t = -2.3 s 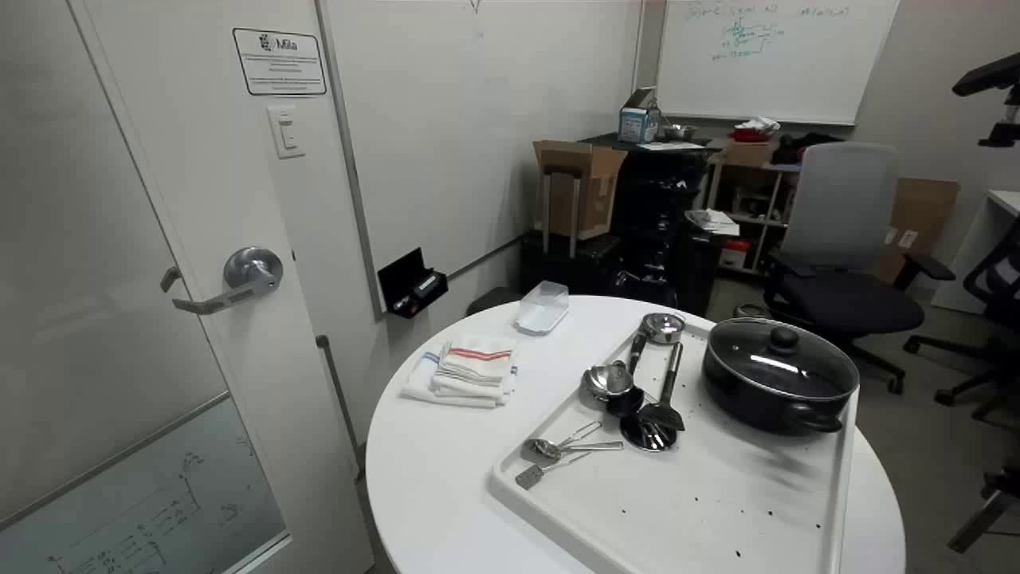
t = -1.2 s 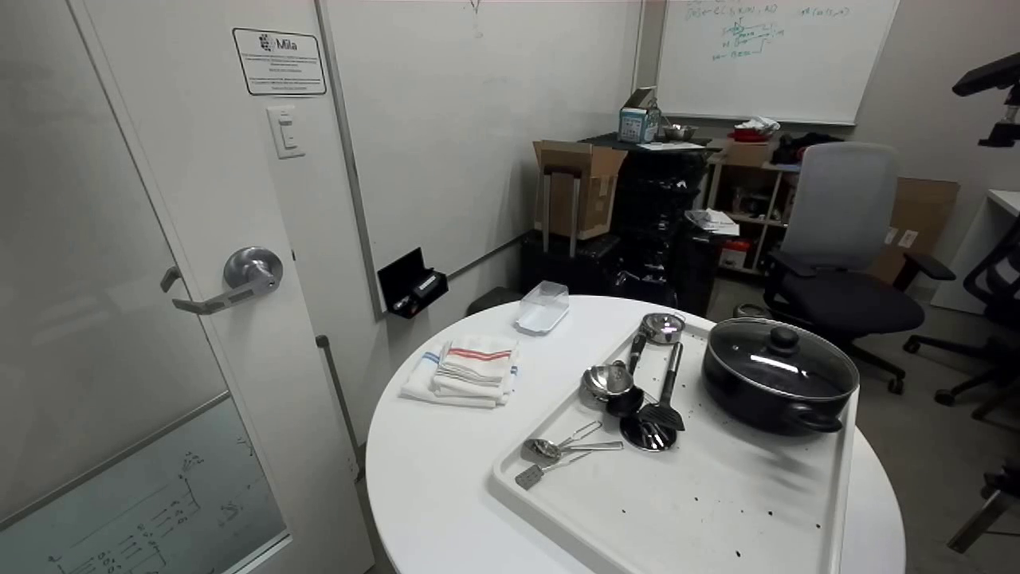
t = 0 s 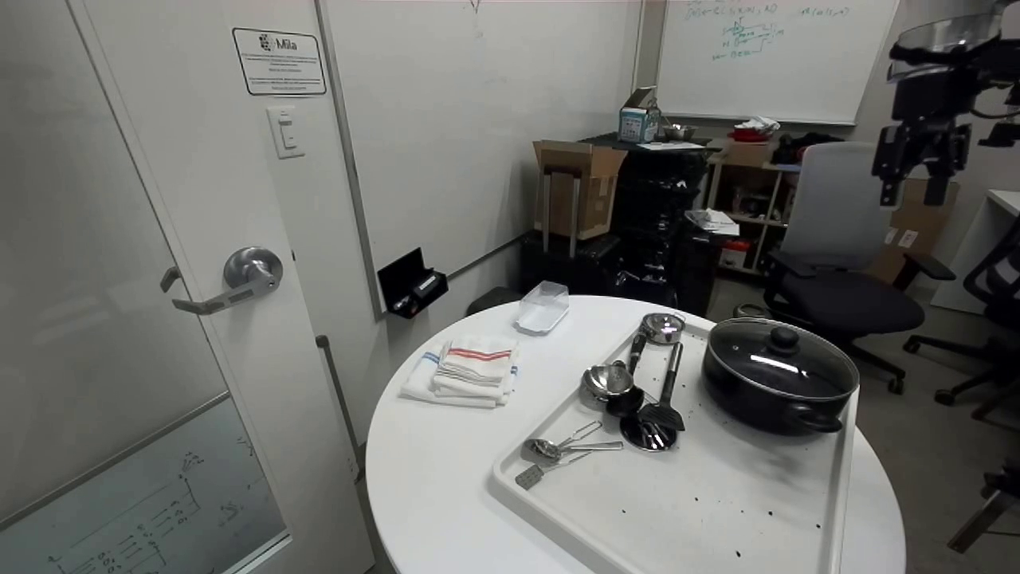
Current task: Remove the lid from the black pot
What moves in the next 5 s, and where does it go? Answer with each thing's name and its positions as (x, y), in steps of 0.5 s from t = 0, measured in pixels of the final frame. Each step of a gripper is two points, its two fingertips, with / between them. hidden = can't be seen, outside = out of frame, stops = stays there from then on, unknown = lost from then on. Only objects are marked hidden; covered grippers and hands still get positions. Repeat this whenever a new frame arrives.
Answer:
gripper: (933, 205)/(891, 211) (876, 244)/(829, 252) (850, 285)/(801, 292) (840, 310)/(789, 316) (828, 323)/(779, 329) (813, 325)/(765, 329) (806, 332)/(758, 337) (794, 339)/(764, 343) (791, 335)/(766, 337) (805, 331)/(779, 333) (793, 305)/(768, 307)

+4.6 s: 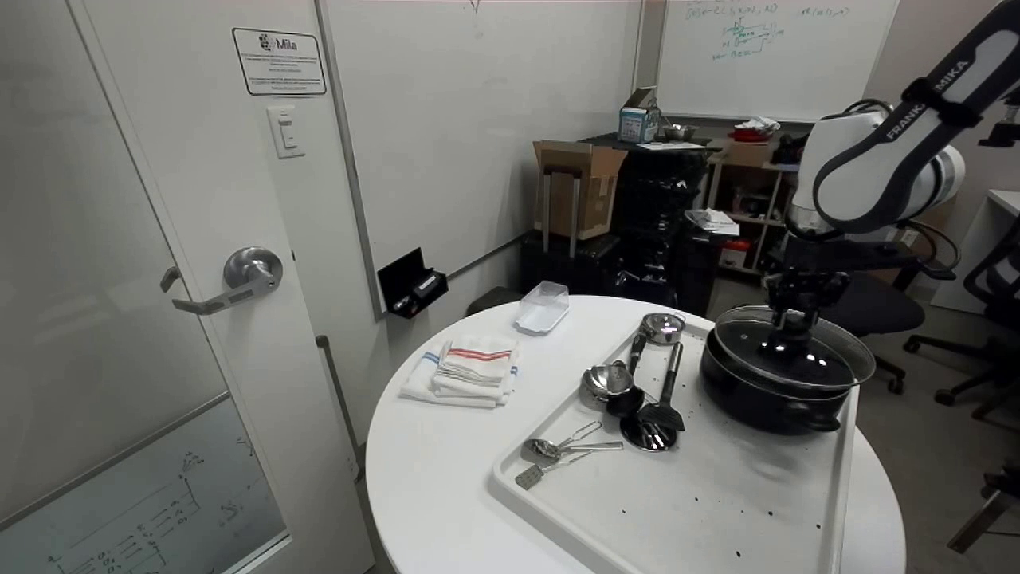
glass lid with black knob: (794, 346) (773, 343) (753, 344) (745, 384) (766, 447) (785, 491) (774, 489) (745, 466) (732, 461) (730, 473) (723, 479)
gripper: (805, 327)/(779, 328) (787, 303)/(762, 305) (759, 317)/(737, 325) (743, 345)/(725, 360) (758, 410)/(748, 435) (773, 452)/(769, 483) (762, 454)/(758, 484) (728, 418)/(723, 440) (727, 427)/(723, 449) (728, 441)/(725, 465) (718, 436)/(715, 469)

